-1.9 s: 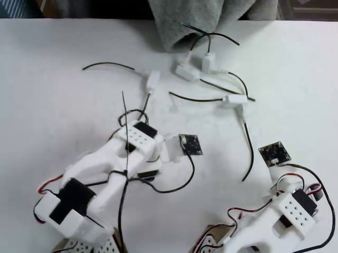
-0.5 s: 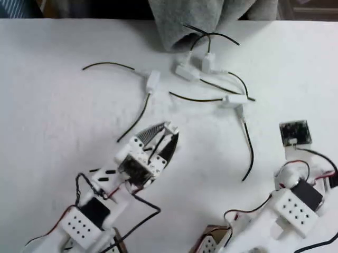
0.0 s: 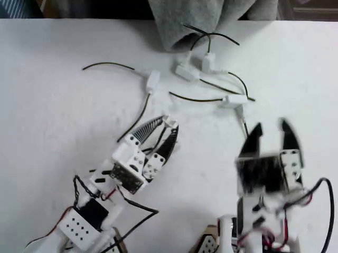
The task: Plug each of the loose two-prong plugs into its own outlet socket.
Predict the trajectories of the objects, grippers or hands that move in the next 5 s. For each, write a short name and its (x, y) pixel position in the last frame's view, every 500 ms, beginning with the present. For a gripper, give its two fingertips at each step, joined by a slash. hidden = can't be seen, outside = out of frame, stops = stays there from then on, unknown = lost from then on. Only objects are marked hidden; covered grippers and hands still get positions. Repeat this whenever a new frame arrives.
white plug with black cord: (166, 129) (162, 123) (157, 116) (158, 123) (159, 119) (159, 109) (158, 108) (155, 107) (152, 105) (158, 108) (166, 114)
left gripper: (166, 115)/(178, 125) (160, 110)/(173, 120) (154, 104)/(168, 116) (155, 106)/(168, 117) (161, 104)/(172, 115) (157, 104)/(167, 110) (158, 104)/(166, 108) (154, 104)/(162, 107) (149, 103)/(156, 105) (153, 106)/(160, 110) (165, 113)/(171, 118)
right gripper: (260, 122)/(283, 118) (205, 124)/(218, 120) (149, 125)/(153, 122) (148, 109)/(153, 104) (170, 96)/(174, 93) (151, 110)/(154, 106) (172, 82)/(178, 77) (206, 90)/(214, 85) (241, 108)/(252, 104) (277, 137)/(289, 135) (293, 180)/(306, 180)

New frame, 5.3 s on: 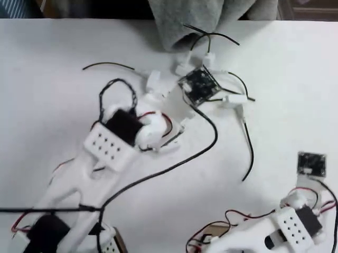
white socket with black cord: (156, 148) (156, 148) (156, 148) (156, 148) (156, 148) (156, 148) (156, 148) (156, 148) hidden hidden (161, 143)
left gripper: (168, 115)/(173, 121) (168, 121)/(172, 126) (166, 129)/(170, 135) (168, 134)/(171, 141) (171, 134)/(174, 141) (169, 132)/(173, 138) (170, 134)/(173, 140) stops
right gripper: (293, 197)/(305, 198) (291, 216)/(303, 217) (291, 221)/(303, 222) stops

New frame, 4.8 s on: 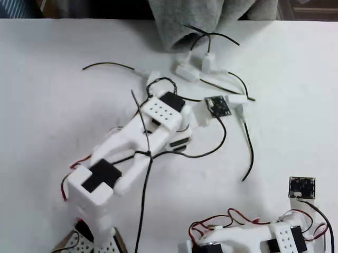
white socket with black cord: (161, 144) (161, 142) (161, 140) (159, 129) (155, 113) (151, 98) (167, 100) stops
left gripper: (171, 137)/(174, 143) (170, 135)/(173, 141) (168, 132)/(172, 139) (166, 124)/(169, 130) (161, 111)/(165, 117) (157, 98)/(162, 104) (180, 87)/(189, 98) (178, 40)/(201, 48) (133, 92)/(160, 106) (88, 144)/(119, 163) (84, 127)/(110, 134)
right gripper: (288, 222)/(301, 222) (288, 222)/(301, 222) (288, 222)/(301, 222) (288, 222)/(300, 223) (288, 222)/(300, 223) (287, 222)/(299, 223) (287, 222)/(299, 223) (309, 211)/(323, 215) (288, 186)/(312, 188) (266, 161)/(301, 161) (240, 156)/(267, 148)

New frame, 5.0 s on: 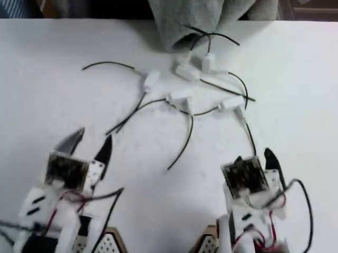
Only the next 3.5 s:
left gripper: (84, 127)/(110, 134) (93, 141)/(105, 143) (89, 154)/(100, 156) (85, 167)/(95, 168) (84, 170)/(93, 171) stops
right gripper: (240, 156)/(267, 148) (228, 151)/(241, 147) (232, 160)/(242, 158) (235, 169)/(244, 169) (234, 172)/(242, 170) stops

